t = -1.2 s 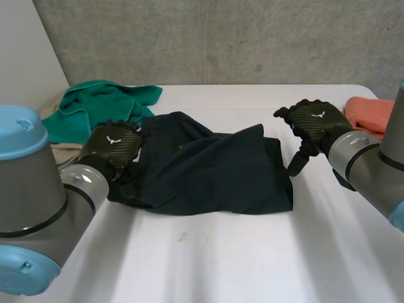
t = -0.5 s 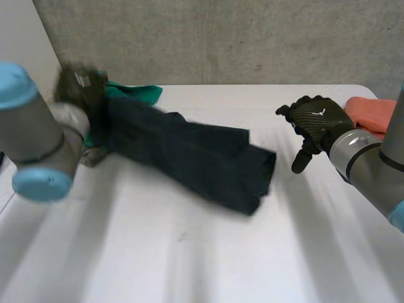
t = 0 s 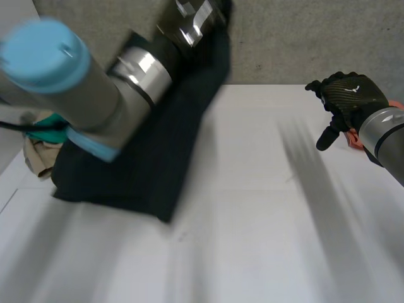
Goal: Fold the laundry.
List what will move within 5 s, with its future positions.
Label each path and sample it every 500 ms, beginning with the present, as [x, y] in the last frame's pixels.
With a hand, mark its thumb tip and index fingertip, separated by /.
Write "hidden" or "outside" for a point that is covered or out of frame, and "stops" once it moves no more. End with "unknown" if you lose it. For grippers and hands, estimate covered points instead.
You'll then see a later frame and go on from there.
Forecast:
dark navy shorts: [146, 129] [178, 188] [178, 187] [178, 184] [203, 174] [214, 113] [211, 79] [218, 149] stops
left gloved robot hand: [211, 54]/[227, 6] [179, 134]/[209, 78] [161, 255]/[181, 195] [163, 247]/[179, 221] [153, 165]/[167, 148] [146, 115]/[160, 105] outside [147, 182]/[173, 149] [142, 229]/[162, 189] [146, 196]/[160, 167] [135, 183]/[150, 137]
right gloved robot hand: [321, 147]/[307, 88] [306, 165]/[270, 112] [293, 179]/[260, 152] [282, 167]/[265, 151] [304, 139]/[289, 126] [318, 123]/[304, 111] outside [293, 168]/[285, 150] [297, 168]/[289, 149] stops

